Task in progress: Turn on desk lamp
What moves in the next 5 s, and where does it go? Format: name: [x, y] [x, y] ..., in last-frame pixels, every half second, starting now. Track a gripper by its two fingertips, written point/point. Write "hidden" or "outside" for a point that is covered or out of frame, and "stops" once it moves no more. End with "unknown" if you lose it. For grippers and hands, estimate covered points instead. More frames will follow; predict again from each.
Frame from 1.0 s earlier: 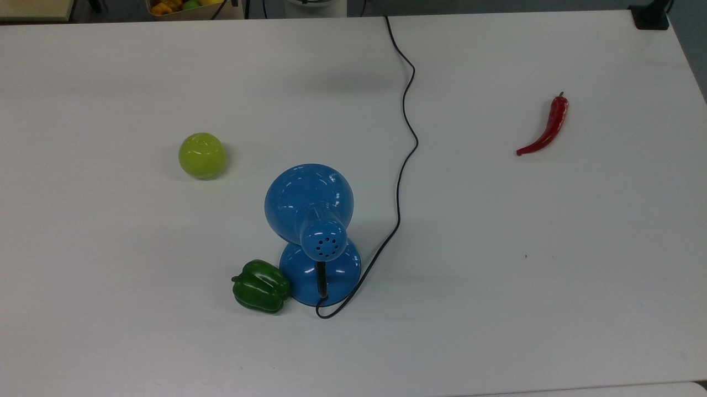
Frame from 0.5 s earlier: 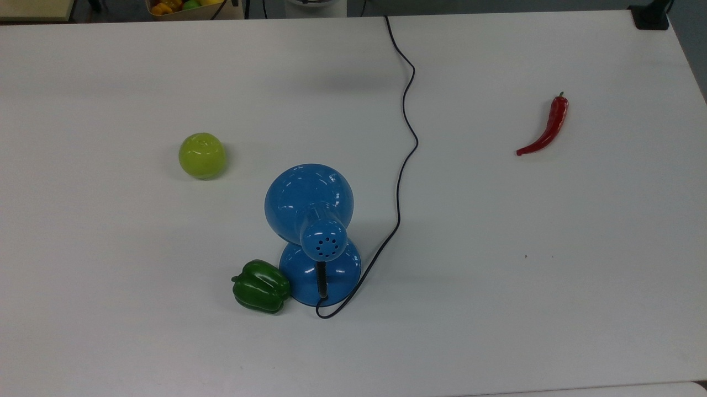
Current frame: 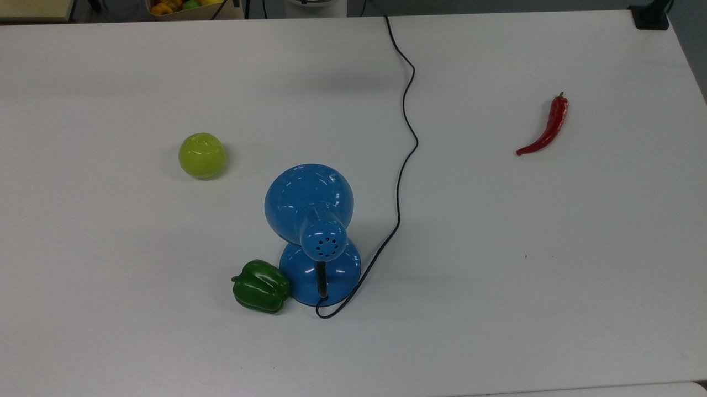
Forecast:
black robot gripper: outside outside [279, 15]/[285, 15] [280, 22]/[286, 22] [282, 63]/[288, 63] [283, 112]/[288, 112] [289, 145]/[295, 145] [295, 176]/[301, 176] [304, 201]/[309, 201] [308, 219]/[314, 219] [310, 229]/[316, 229]

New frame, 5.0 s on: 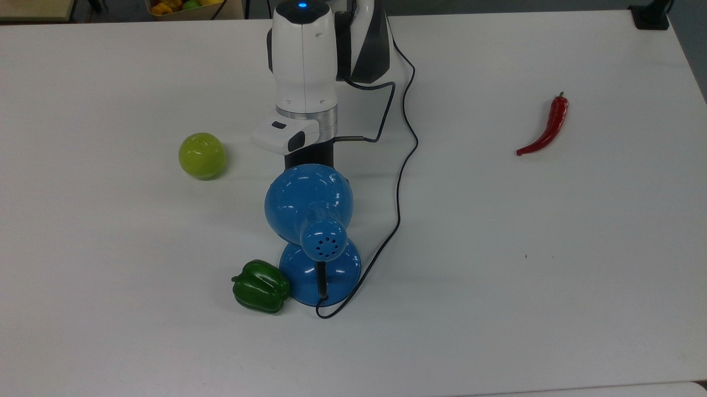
black robot gripper: [310, 229]/[316, 229] [311, 235]/[317, 235] [312, 241]/[317, 241] [312, 242]/[317, 242] [313, 244]/[318, 244] [317, 244]/[322, 244] [322, 245]/[327, 245] [323, 245]/[328, 245] [325, 230]/[330, 230] [322, 184]/[328, 184] [303, 106]/[339, 101]

